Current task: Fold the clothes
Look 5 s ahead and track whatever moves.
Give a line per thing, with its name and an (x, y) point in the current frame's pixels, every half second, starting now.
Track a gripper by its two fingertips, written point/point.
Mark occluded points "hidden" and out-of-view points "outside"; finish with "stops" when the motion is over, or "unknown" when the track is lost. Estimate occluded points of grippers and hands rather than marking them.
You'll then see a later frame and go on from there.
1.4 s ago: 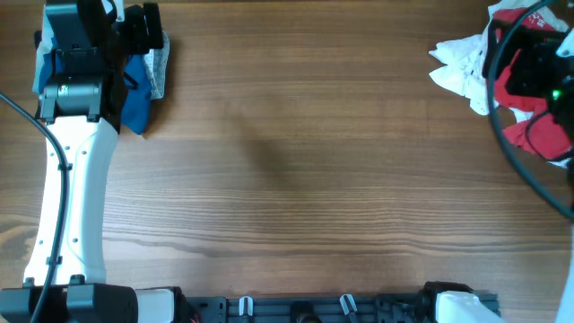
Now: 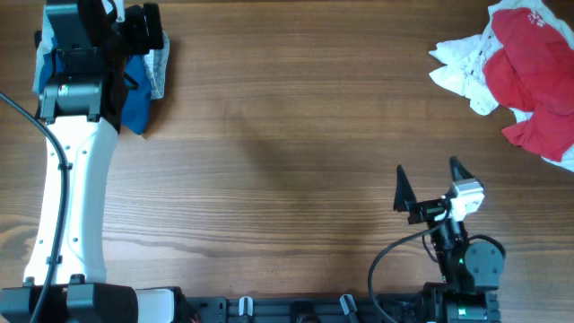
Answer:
robot's left gripper: (94, 5)/(154, 9) (94, 5)/(154, 9) (94, 5)/(154, 9) (85, 42)/(150, 46) (104, 106)/(164, 109) (124, 162)/(179, 163) (138, 172)/(189, 173) (133, 170)/(183, 169) stops

